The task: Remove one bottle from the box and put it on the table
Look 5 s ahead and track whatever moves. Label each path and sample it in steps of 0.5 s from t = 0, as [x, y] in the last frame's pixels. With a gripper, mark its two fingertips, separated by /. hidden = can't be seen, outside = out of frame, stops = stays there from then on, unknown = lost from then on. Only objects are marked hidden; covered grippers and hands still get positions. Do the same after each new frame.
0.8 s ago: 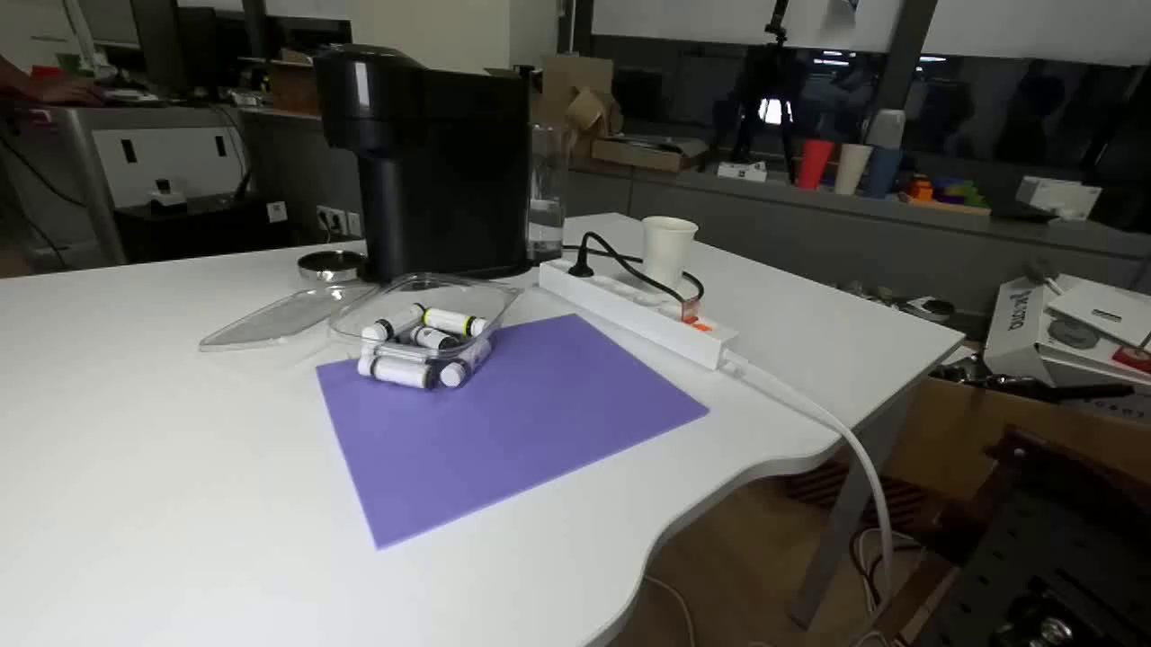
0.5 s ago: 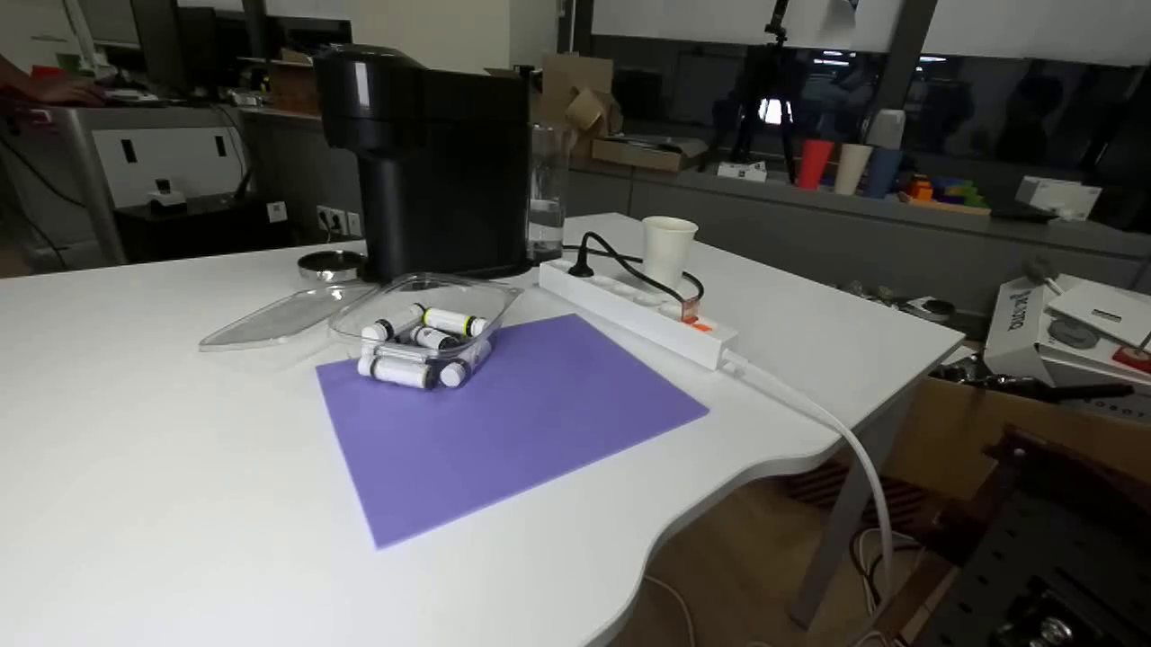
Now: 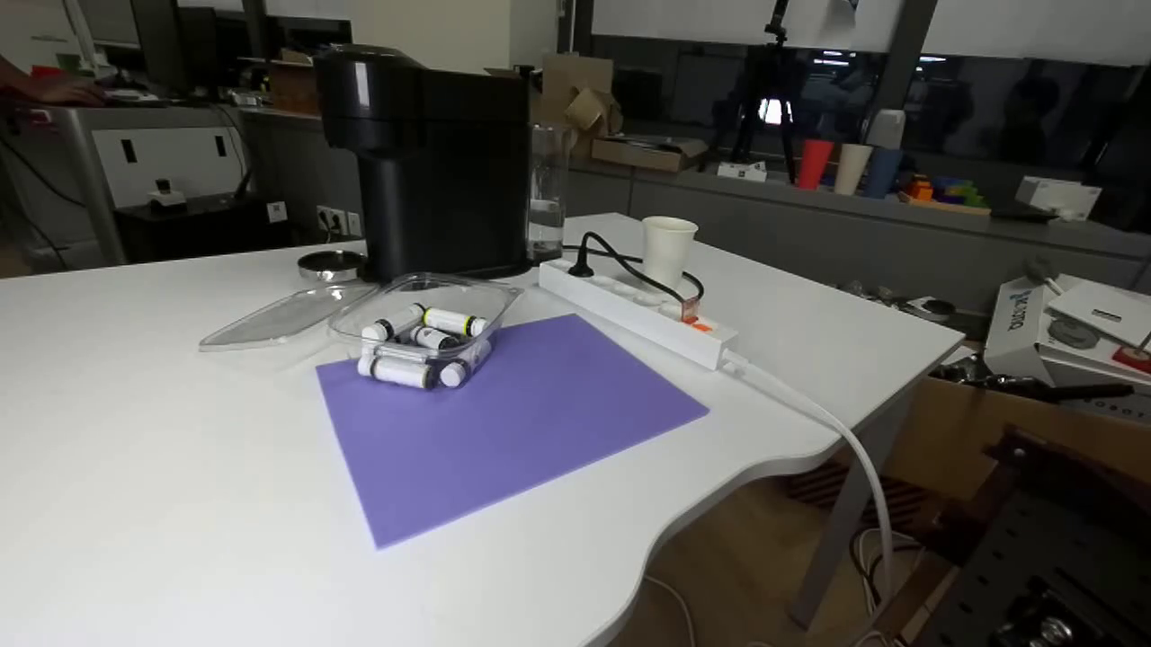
black robot gripper: outside outside outside [513, 49]/[579, 58] [480, 79]/[543, 82] [454, 136]/[515, 129] [447, 191]/[508, 176] [446, 233]/[507, 213] [445, 276]/[506, 250] [447, 314]/[501, 282] [446, 334]/[486, 300]

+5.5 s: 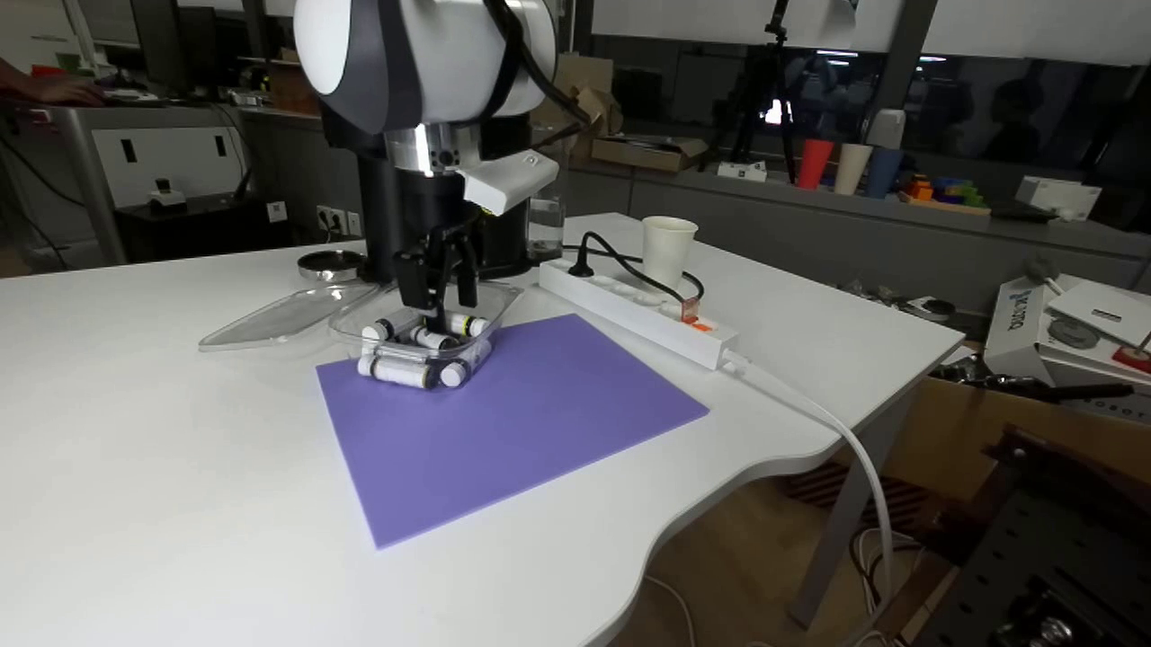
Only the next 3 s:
white bottle with yellow band: [453, 322] [453, 319] [458, 313] [498, 290] [543, 287] [582, 337] [577, 370]
black robot gripper: [437, 332]/[468, 306] [438, 329]/[458, 309] [444, 322]/[454, 310] [480, 300]/[491, 289] [524, 297]/[534, 286] [564, 345]/[574, 333] [559, 377]/[570, 365]

